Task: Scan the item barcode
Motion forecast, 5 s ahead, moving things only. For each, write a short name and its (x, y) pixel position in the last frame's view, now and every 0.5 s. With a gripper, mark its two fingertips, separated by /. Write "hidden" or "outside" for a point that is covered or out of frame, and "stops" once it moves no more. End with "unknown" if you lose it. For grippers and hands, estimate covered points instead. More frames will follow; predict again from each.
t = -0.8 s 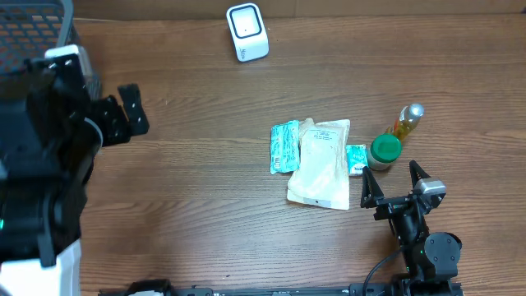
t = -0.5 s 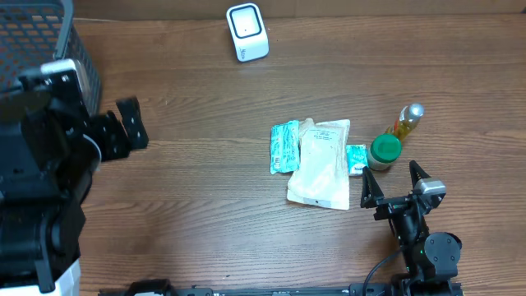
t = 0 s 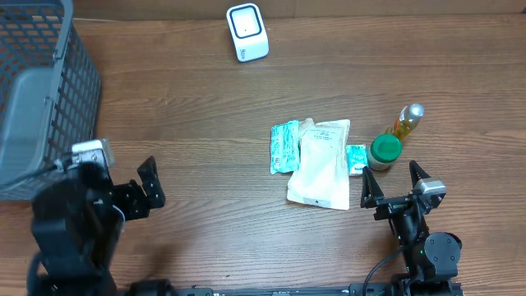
robot's left gripper: (98, 169)/(150, 159) (61, 147)/(126, 145) (82, 165)/(141, 165) (108, 161)/(157, 160) (126, 167)/(169, 163) (134, 176)/(175, 171) stops

